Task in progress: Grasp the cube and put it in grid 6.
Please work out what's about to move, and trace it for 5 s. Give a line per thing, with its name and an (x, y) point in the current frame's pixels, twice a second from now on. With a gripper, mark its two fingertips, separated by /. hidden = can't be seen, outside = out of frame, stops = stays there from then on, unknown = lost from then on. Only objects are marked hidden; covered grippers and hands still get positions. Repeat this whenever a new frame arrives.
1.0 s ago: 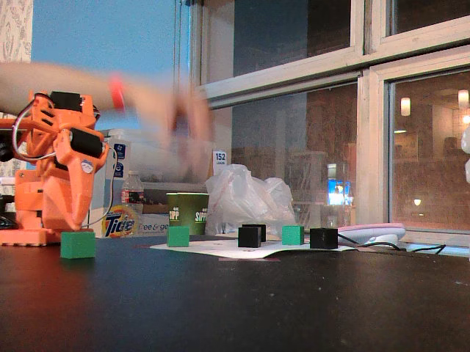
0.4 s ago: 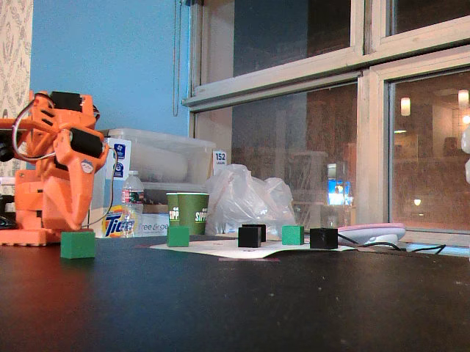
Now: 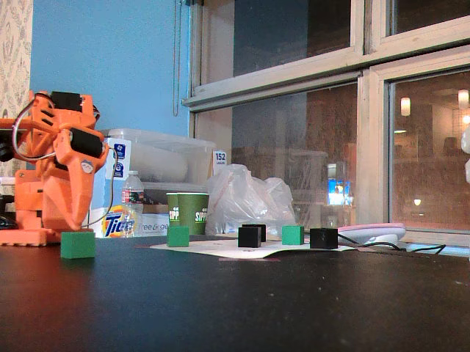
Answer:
orange robot gripper: (76, 230)/(78, 228) (84, 229)/(86, 227) (91, 230)/(93, 228) (93, 232)/(95, 230) (84, 212)/(87, 211) (72, 179)/(76, 179) (44, 160)/(49, 158) (51, 175)/(71, 171) (66, 192)/(88, 189) (67, 205)/(89, 204) (66, 218)/(88, 218)

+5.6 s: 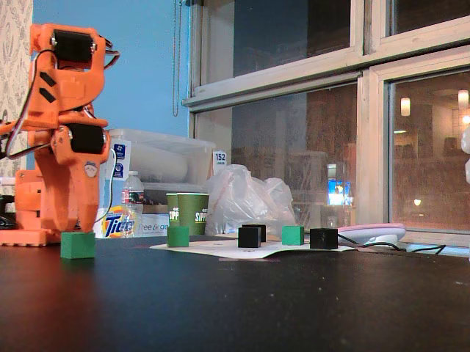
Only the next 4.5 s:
green cube: (78, 245) (72, 244) (112, 223) (191, 184) (194, 206) (195, 219) (197, 233) (199, 240) stops
orange robot gripper: (65, 234)/(87, 234) (63, 245)/(84, 247) (104, 222)/(124, 226) (179, 182)/(205, 186) (181, 204)/(208, 209) (182, 217)/(209, 221) (183, 227)/(211, 229) (166, 224)/(192, 225) (138, 214)/(159, 213) (109, 203)/(126, 201)

